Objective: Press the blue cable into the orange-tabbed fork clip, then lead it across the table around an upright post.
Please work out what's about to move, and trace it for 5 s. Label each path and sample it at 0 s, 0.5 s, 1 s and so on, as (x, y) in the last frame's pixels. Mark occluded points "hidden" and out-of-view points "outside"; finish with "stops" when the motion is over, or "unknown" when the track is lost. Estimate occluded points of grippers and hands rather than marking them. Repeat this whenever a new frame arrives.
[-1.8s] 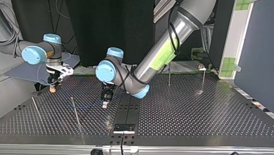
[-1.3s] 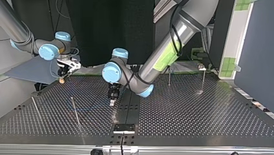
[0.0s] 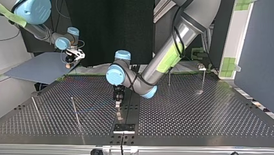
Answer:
robot's left gripper: (118, 104) (119, 104) (120, 104) (118, 101) (117, 96) (117, 93) (120, 97) (107, 98) (90, 101) (88, 99) (87, 99)
robot's right gripper: (70, 65) (69, 59) (73, 51) (72, 57) (72, 57) (73, 57) (74, 58) (74, 58) (75, 58) stops

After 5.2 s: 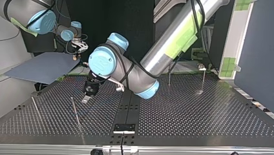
robot's left gripper: (85, 98) (86, 96) (95, 92) (102, 95) (104, 99) (93, 98) (93, 98) (95, 98) (94, 98) (95, 94) (96, 96)

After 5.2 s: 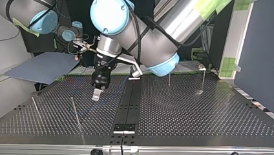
robot's left gripper: (97, 96) (99, 93) (103, 85) (109, 76) (115, 69) (124, 61) (133, 52) (141, 44) (151, 39) (155, 42) (153, 44)

